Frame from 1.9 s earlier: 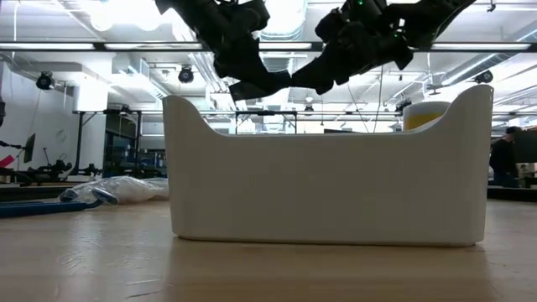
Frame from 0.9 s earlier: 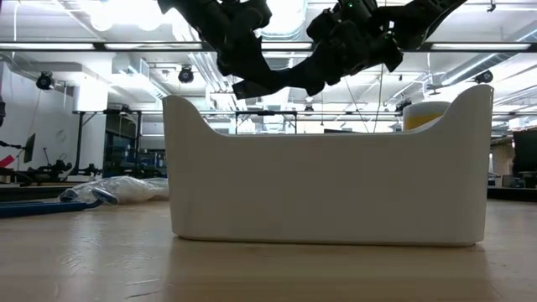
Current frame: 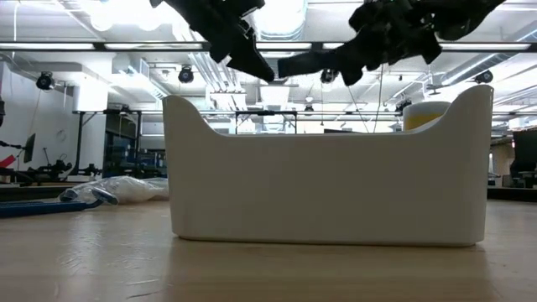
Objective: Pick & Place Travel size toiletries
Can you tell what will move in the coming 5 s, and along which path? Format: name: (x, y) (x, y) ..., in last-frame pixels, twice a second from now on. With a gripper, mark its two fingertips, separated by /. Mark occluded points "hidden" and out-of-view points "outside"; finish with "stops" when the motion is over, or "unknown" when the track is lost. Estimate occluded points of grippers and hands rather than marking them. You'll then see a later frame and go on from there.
small black toiletry tube: (308, 63) (314, 48) (313, 47) (312, 46) (311, 45) (303, 66) (294, 89) (278, 121) (258, 136) hidden hidden
robot's left gripper: (271, 75)/(272, 78) (265, 44)/(269, 49) (283, 45)/(288, 50) (296, 46)/(300, 50) (296, 48)/(297, 48) (296, 70)/(296, 70) (281, 85)/(281, 84) (265, 113)/(266, 113) (254, 131)/(254, 131) (248, 139)/(248, 139) (247, 149)/(246, 149)
robot's right gripper: (327, 57)/(322, 63) (334, 42)/(328, 49) (332, 39)/(327, 47) (331, 38)/(326, 46) (331, 37)/(325, 47) (340, 53)/(329, 69) (345, 69)/(335, 86) (347, 69)/(335, 87) (349, 74)/(337, 90) (352, 79)/(341, 90) (356, 90)/(347, 99)

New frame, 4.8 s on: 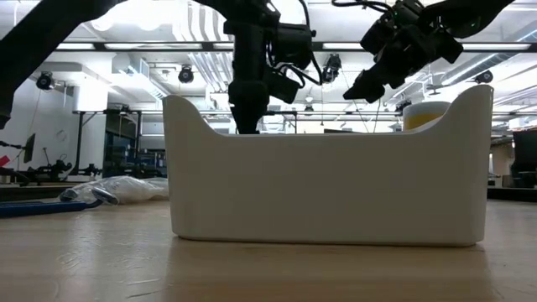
robot's left gripper: (246, 149)/(246, 149) (250, 149)/(250, 150) (251, 149)/(250, 149) (256, 139)/(256, 139) (258, 106)/(259, 105) (241, 73)/(243, 70) (206, 64)/(206, 61) (197, 64)/(197, 61) (197, 67)/(196, 63) (182, 116)/(183, 115) (144, 148)/(146, 149)
robot's right gripper: (354, 85)/(344, 95) (356, 91)/(347, 100) (356, 91)/(347, 100) (357, 91)/(347, 101) (362, 94)/(354, 101) (372, 80)/(366, 86) (373, 92)/(371, 97) (386, 96)/(384, 99) (403, 91)/(400, 93) stops

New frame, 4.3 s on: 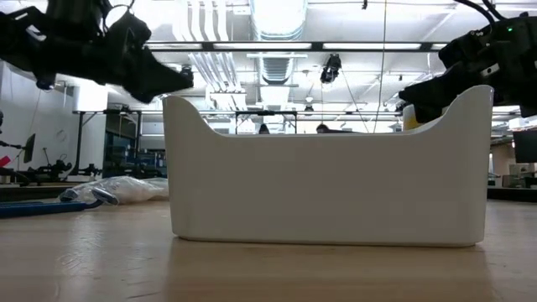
clear bag of cotton swabs: (156, 189) (156, 189) (156, 189) (157, 190) (157, 190) (172, 166) (199, 130) (207, 97) (208, 83) (222, 58) (246, 79)
robot's left gripper: (194, 84)/(193, 81) (162, 134)/(164, 135) (142, 160)/(145, 161) (142, 188)/(145, 189) (142, 200)/(142, 201) (165, 161)/(165, 161) (180, 124)/(180, 124) (195, 90)/(195, 90) (198, 74)/(198, 74) (204, 50)/(204, 50) (258, 65)/(258, 65)

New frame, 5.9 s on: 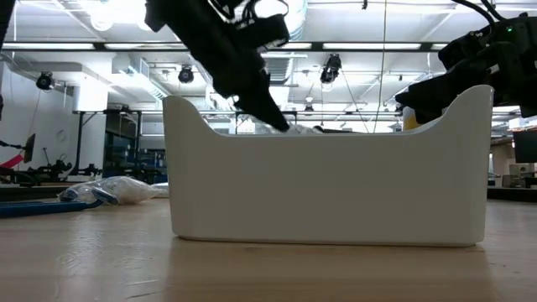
clear bag of cotton balls: (114, 190) (114, 190) (114, 190) (114, 190) (114, 190) (114, 190) (114, 190) (114, 191) (114, 192) (119, 186) (135, 163)
robot's left gripper: (285, 127)/(285, 127) (278, 144)/(279, 145) (303, 113)/(306, 111) (295, 90)/(296, 87) (234, 68)/(232, 64) (173, 77)/(169, 72) (151, 126)/(147, 126) (126, 170)/(122, 172) (120, 191)/(116, 194) (123, 190)/(123, 190) (148, 164)/(148, 165)

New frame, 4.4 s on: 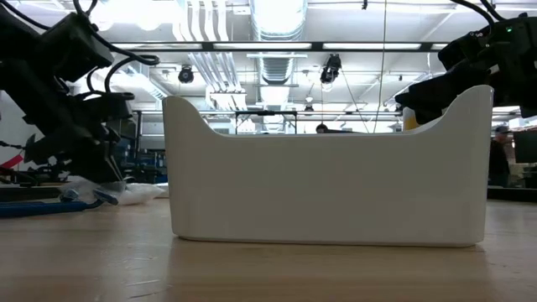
clear bag of cotton balls: (114, 192) (131, 169) (150, 143) (183, 99) (210, 63) (255, 44) (271, 38) stops
robot's left gripper: (122, 191)/(121, 191) (140, 174)/(140, 174) (171, 133)/(171, 133) (196, 86)/(196, 86) (217, 51)/(217, 51) (260, 35)/(260, 34) (277, 23)/(277, 22) stops

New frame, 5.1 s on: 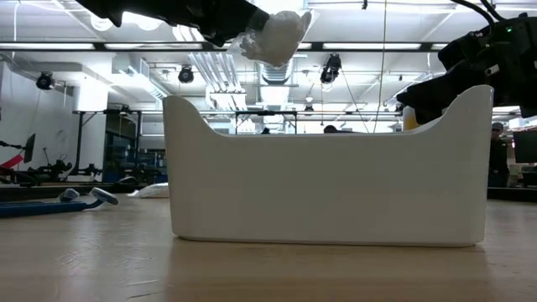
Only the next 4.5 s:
clear bag of cotton balls: (273, 39) (273, 39) (273, 41) (273, 41) (273, 41) (273, 41) (277, 44) (311, 67) (328, 111) (337, 149)
robot's left gripper: (277, 24)/(277, 23) (277, 24)/(277, 24) (277, 27)/(277, 26) (276, 27)/(276, 27) (276, 27)/(277, 26) (277, 27)/(277, 26) (277, 30)/(277, 29) (314, 49)/(314, 48) (336, 112)/(336, 113) (331, 120)/(332, 125)

